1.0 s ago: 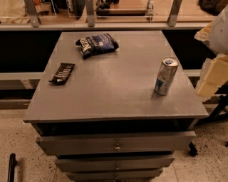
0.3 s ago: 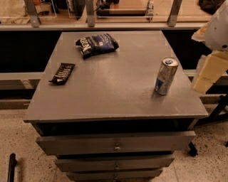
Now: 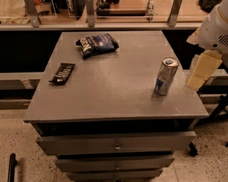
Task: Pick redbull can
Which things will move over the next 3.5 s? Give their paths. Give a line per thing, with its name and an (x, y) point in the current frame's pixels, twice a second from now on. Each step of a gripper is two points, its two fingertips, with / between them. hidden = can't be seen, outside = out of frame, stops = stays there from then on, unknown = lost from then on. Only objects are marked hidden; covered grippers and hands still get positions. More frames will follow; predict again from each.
Red Bull can: (166, 76) (166, 76) (166, 76) (166, 75) (166, 75) (165, 73) (161, 64) (158, 57)
robot gripper: (189, 90)/(188, 41) (177, 88)/(178, 44) (168, 86)/(172, 46) (166, 82)/(171, 50) (165, 76)/(169, 57) (165, 74)/(168, 55) (164, 64)/(167, 46) (162, 56)/(166, 39)

